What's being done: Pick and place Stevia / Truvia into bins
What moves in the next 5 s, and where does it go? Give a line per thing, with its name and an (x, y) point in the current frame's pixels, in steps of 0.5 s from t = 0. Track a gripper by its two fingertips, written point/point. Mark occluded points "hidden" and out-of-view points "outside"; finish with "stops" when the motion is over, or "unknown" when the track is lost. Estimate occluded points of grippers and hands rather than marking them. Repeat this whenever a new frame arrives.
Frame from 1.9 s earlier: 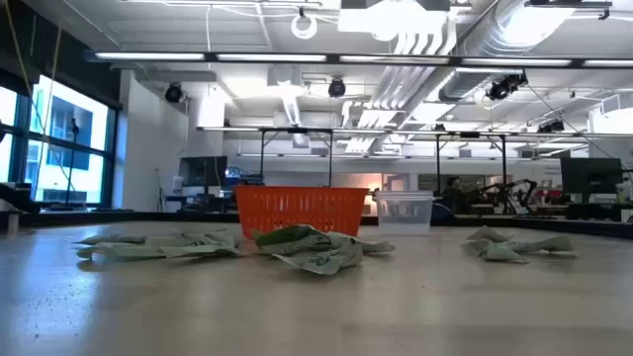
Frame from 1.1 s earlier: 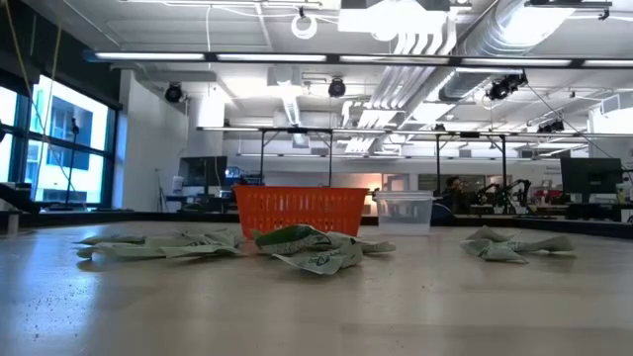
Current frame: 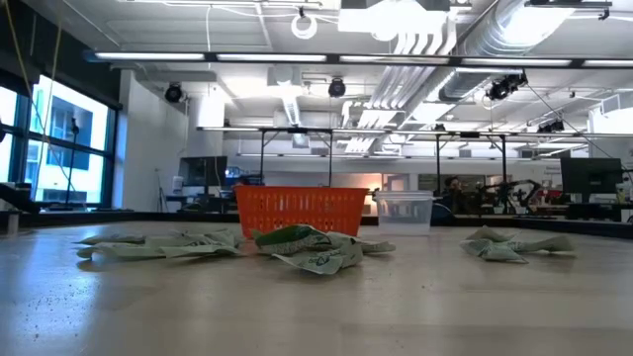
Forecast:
pale green sweetener packet: (540, 244) (540, 244) (540, 244) (540, 244) (540, 244) (540, 244) (541, 245) (543, 247) (546, 248) (540, 233) (462, 176)
robot's left gripper: outside outside outside outside (192, 16)/outside (178, 67)/(171, 47) (168, 83)/(161, 66) (173, 86)/(167, 70) (178, 89)/(174, 75) (182, 89)/(180, 76) (184, 89)/(184, 75)
robot's right gripper: outside outside outside outside (477, 79)/(488, 108) (589, 185)/(577, 196) (599, 238)/(567, 236) (540, 239)/(527, 233) (538, 270)/(521, 260) (545, 268)/(543, 267) (438, 171)/(439, 172)

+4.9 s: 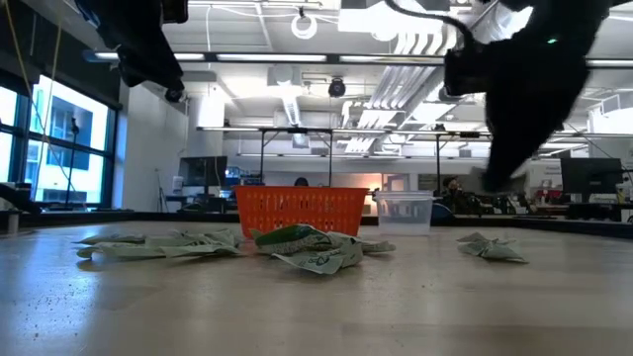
pale green sweetener packet: (494, 182) (334, 152) hidden hidden hidden hidden hidden hidden hidden hidden hidden
pale green sweetener packet: (496, 251) (496, 251) (496, 251) (496, 251) (496, 251) (496, 251) (496, 251) (496, 247) (476, 241) (373, 185) hidden
pale green sweetener packet: (482, 241) (482, 241) (482, 241) (482, 241) (482, 241) (482, 241) (482, 241) (480, 242) (478, 242) (457, 246) (446, 247)
robot's left gripper: (182, 90)/(181, 76) (188, 88)/(190, 75) (197, 81)/(199, 68) (196, 80)/(194, 67) (198, 93)/(198, 80) (203, 90)/(207, 74) (205, 90)/(207, 76) (199, 95)/(199, 82) (202, 97)/(201, 84) (201, 97)/(201, 84) (198, 94)/(198, 79)
robot's right gripper: (480, 189)/(480, 189) (324, 157)/(324, 157) (294, 162)/(305, 166) (460, 186)/(446, 182) (523, 194)/(480, 175) (493, 186)/(504, 194) (472, 212)/(510, 219) (460, 251)/(499, 250) (478, 256)/(484, 255) (383, 175)/(383, 175) (306, 161)/(309, 163)

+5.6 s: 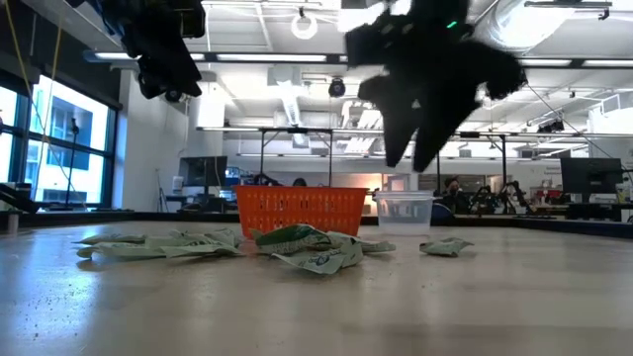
pale green sweetener packet: (446, 247) (446, 247) (446, 247) (446, 239) (382, 180) hidden hidden hidden hidden hidden hidden
robot's left gripper: (199, 94)/(199, 79) (200, 95)/(200, 81) (202, 97)/(204, 84) (209, 95)/(212, 82) (213, 93)/(216, 81) (207, 98)/(208, 85) (184, 93)/(175, 78) (144, 150)/(124, 140) (122, 140)/(108, 126) (118, 99)/(103, 88) (125, 82)/(113, 71)
robot's right gripper: (418, 169)/(393, 165) (482, 223)/(433, 216) (469, 255)/(422, 242) (461, 258)/(448, 254) (372, 160)/(372, 160) (307, 181)/(308, 181) (330, 161)/(326, 155) (428, 165)/(416, 159) (382, 176)/(373, 176) (344, 226)/(362, 214) (362, 261)/(381, 254)

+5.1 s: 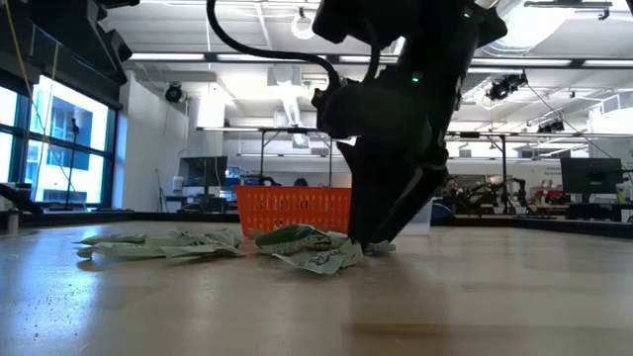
pale green sweetener packet: (370, 246) (371, 243) (316, 160) hidden hidden hidden hidden hidden hidden hidden hidden
pale green sweetener packet: (334, 241) (335, 237) (335, 240) (335, 240) (335, 240) (335, 241) (335, 245) (343, 243) (352, 240) stops
robot's left gripper: (125, 83)/(113, 71) (126, 82)/(114, 71) (128, 81)/(117, 70) (136, 75)/(125, 63) (135, 76)/(124, 64) (135, 76)/(124, 64) (136, 77)/(126, 65) (137, 79)/(129, 68) (147, 90)/(145, 80) (146, 104)/(143, 94) (145, 104)/(143, 95)
robot's right gripper: (360, 263)/(381, 258) (369, 264)/(377, 260) (339, 185)/(340, 185) (302, 160)/(307, 160) (331, 163)/(325, 159) (335, 245)/(320, 233) (332, 243)/(328, 240) (347, 230)/(346, 230) (318, 152)/(318, 152) (361, 161)/(343, 158) (330, 203)/(315, 199)

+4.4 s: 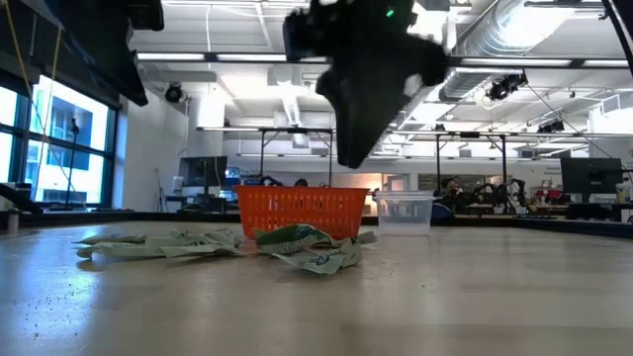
pale green sweetener packet: (352, 240) (352, 240) (354, 242) (357, 243) (336, 204) (299, 144) hidden hidden hidden hidden hidden
orange plastic basket: (301, 212) (301, 212) (301, 212) (301, 212) (300, 204) (299, 197) (298, 206) (298, 212) stops
robot's left gripper: (146, 103)/(143, 94) (147, 103)/(144, 94) (143, 105)/(138, 96) (133, 112)/(127, 104) (133, 112)/(127, 104) (140, 108)/(134, 99) stops
robot's right gripper: (354, 164)/(345, 162) (327, 189)/(313, 187) (330, 233)/(321, 226) (349, 256)/(345, 247) (348, 240)/(348, 240) (312, 163)/(312, 163) (307, 180)/(309, 179) (329, 170)/(319, 165) (376, 165)/(334, 162) (363, 215)/(322, 209) (362, 280)/(327, 267)

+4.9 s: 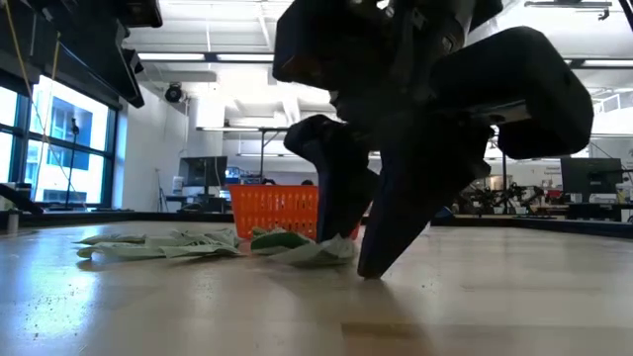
pale green printed sweetener packet: (318, 253) (326, 248) (322, 213) (318, 184) hidden hidden hidden hidden hidden hidden hidden
sweetener packet with dark green patch: (284, 242) (283, 241) (292, 244) (300, 246) stops
robot's left gripper: (142, 105)/(135, 97) (142, 105)/(135, 97) (148, 103)/(142, 95) (147, 103)/(142, 95) (147, 103)/(142, 95) (147, 104)/(141, 95) (142, 104)/(127, 92) (147, 151)/(128, 136) (116, 193)/(96, 189) (108, 221)/(79, 222) (146, 235)/(112, 240)
robot's right gripper: (361, 277)/(323, 263) (356, 261)/(354, 260) (346, 150)/(346, 149) (318, 174)/(320, 173) (339, 157)/(323, 151) (303, 211)/(296, 208) (340, 181)/(339, 174) (526, 204)/(496, 186) (550, 163)/(525, 153) (462, 148)/(462, 141) (452, 154)/(453, 148)

